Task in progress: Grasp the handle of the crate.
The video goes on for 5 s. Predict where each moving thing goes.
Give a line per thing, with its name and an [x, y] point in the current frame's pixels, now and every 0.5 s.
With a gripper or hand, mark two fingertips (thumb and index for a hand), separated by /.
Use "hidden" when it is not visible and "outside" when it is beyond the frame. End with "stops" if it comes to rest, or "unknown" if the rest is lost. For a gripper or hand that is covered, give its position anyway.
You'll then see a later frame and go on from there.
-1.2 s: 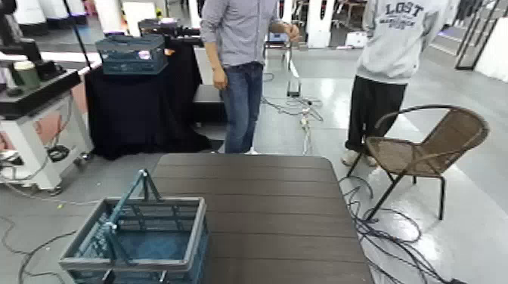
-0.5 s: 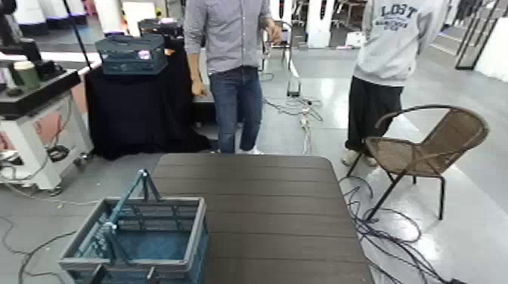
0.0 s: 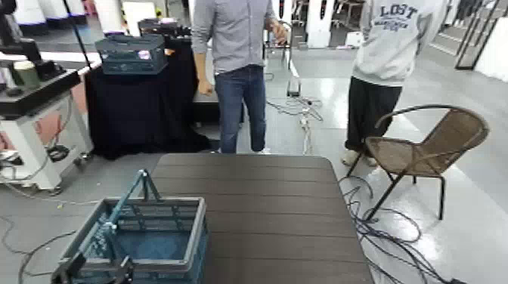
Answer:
blue crate with grey rim and raised handle: [140, 238] [140, 238] [140, 238] [140, 238] [140, 238] [140, 238] [139, 238] [137, 238] [135, 239] [151, 242] [162, 249]
human hand on the left: [213, 90]/[209, 95] [233, 86]/[229, 91] [233, 86]/[229, 91] [253, 62]/[252, 68] [267, 43]/[268, 51] [264, 46]/[263, 56] [253, 56]/[250, 66] [237, 71]/[234, 79] [221, 86]/[218, 93] [241, 10]/[244, 13] [235, 0]/[238, 3]
human hand on the right: [280, 35]/[283, 42] [295, 31]/[298, 37] [297, 29]/[299, 35] [300, 29]/[302, 35] [299, 32]/[301, 38] [297, 33]/[299, 40] [292, 32]/[294, 39] [284, 31]/[286, 38] [277, 30]/[279, 36] [282, 31]/[284, 38] [284, 32]/[286, 40]
robot's left gripper: [82, 259]/[128, 263] [53, 230]/[94, 238] [71, 214]/[99, 218] [88, 211]/[104, 205] [104, 212]/[113, 203] [118, 201]/[124, 191] [121, 203]/[128, 194] [131, 202]/[134, 198] [140, 204]/[140, 204] [160, 208]/[160, 207] [174, 214]/[174, 213]
robot's right gripper: outside outside outside outside outside outside outside outside outside outside [343, 281]/outside

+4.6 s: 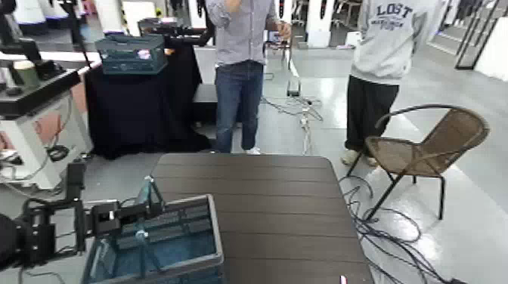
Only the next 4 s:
blue crate with grey rim and raised handle: [155, 244] [164, 251] [194, 258] [204, 263] [216, 267] [226, 273] [235, 276] stops
human hand on the left: [237, 0]/[240, 2] [234, 0]/[237, 3] [230, 0]/[235, 0] [233, 54]/[228, 66] [218, 67]/[212, 76] [253, 64]/[254, 74] [253, 64]/[253, 74] [237, 69]/[232, 78] [221, 75]/[211, 83]
robot's left gripper: [162, 209]/[162, 209] [179, 215]/[179, 215] [203, 227]/[203, 226] [217, 233]/[217, 233] [236, 248]/[236, 248] [251, 263]/[251, 262] [256, 265]/[256, 265] stops
robot's right gripper: outside [342, 280]/outside [345, 275]/[406, 282] [341, 270]/[401, 277] [333, 263]/[391, 268] [328, 264]/[384, 266] [326, 265]/[380, 267] [324, 265]/[378, 264] [322, 265]/[375, 263]

